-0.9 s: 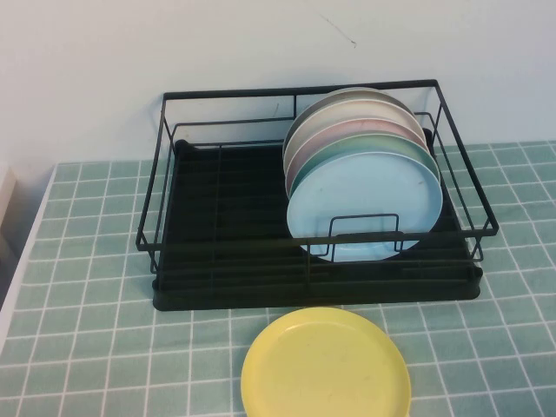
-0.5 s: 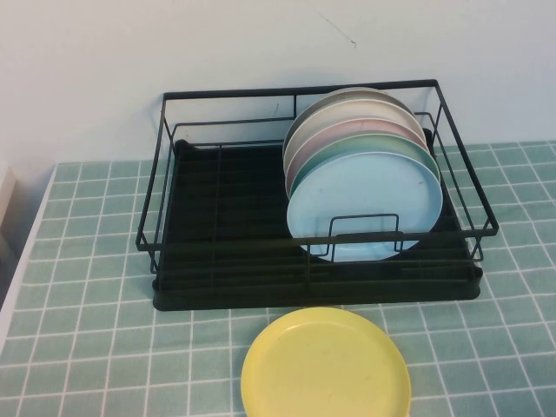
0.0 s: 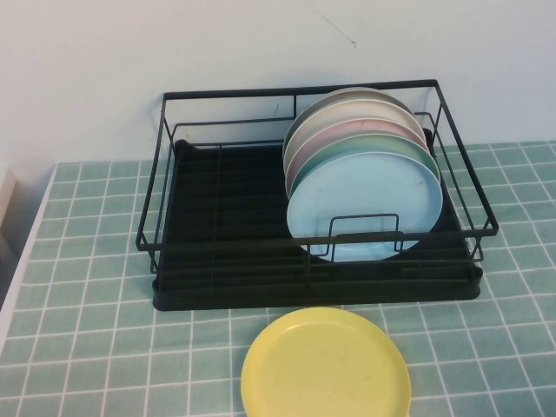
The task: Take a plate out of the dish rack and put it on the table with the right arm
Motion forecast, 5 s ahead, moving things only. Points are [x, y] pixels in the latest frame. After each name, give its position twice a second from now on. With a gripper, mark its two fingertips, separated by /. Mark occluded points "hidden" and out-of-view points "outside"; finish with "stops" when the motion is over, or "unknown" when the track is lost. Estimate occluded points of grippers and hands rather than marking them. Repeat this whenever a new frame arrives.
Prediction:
light blue plate: [365, 207] [365, 207] [365, 207] [365, 207] [365, 207] [365, 207] [365, 207] [371, 193] [404, 127] [388, 252] [380, 360]
robot's right gripper: outside outside outside [528, 210]/[528, 210] [437, 167]/[438, 146] [399, 178]/[400, 149] [397, 163]/[400, 135] [388, 169]/[389, 156] [457, 53]/[460, 44] [461, 269]/[464, 265] [471, 355]/[476, 353]

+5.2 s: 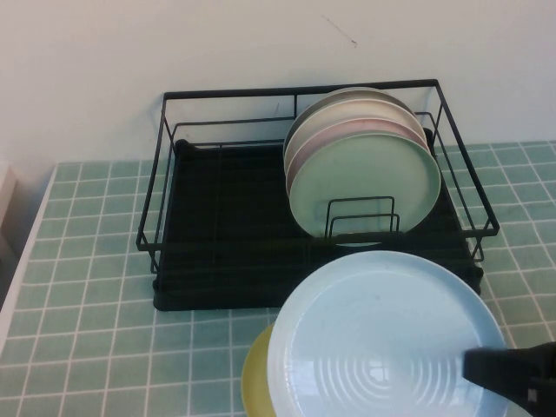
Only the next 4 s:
light blue plate: [389, 365] [358, 369] [330, 370] [322, 365] [320, 381] stops
robot's right gripper: [471, 363]/[476, 361] [428, 365]/[433, 366] [385, 358]/[403, 360] [363, 355]/[394, 348] [389, 345]/[418, 328] [532, 280]/[533, 278] outside outside outside

